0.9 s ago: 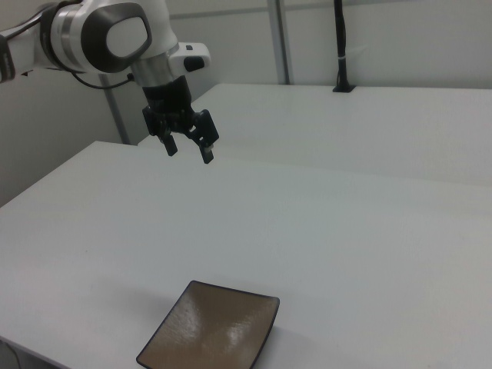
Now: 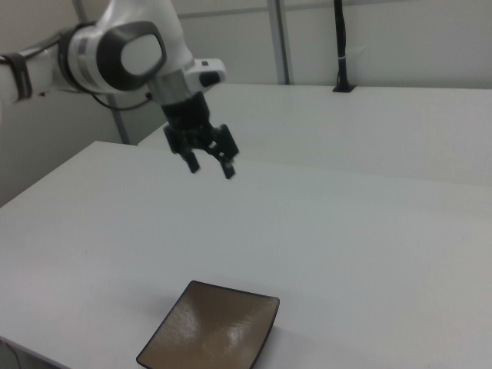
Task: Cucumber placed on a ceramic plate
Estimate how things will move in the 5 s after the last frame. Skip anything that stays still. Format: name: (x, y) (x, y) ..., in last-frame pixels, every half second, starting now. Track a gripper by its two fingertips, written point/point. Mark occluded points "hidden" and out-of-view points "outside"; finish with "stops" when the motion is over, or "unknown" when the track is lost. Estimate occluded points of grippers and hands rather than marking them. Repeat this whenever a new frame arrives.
green cucumber: hidden hidden hidden hidden hidden hidden (412, 361) (356, 320) (304, 295) (262, 309) (220, 322)
gripper: (229, 175)/(197, 171) (313, 224)/(272, 219) (390, 320)/(343, 307) outside outside outside outside (367, 325)/(344, 317) (310, 310)/(288, 302) (263, 322)/(242, 314) (265, 318)/(224, 306)

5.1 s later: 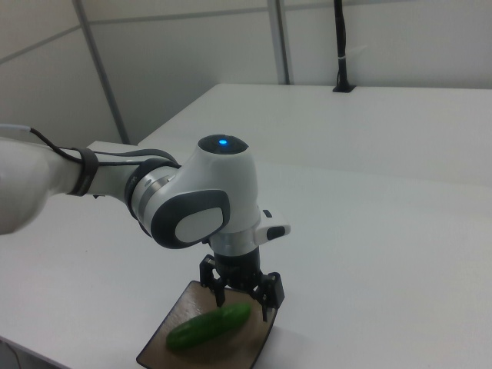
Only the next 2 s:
green cucumber: (209, 326) (212, 336) (214, 339) (216, 342) (217, 344)
gripper: (267, 317)/(224, 304) (255, 232)/(221, 215) (198, 183)/(166, 171) (190, 186)/(158, 180) (197, 181)/(166, 177)

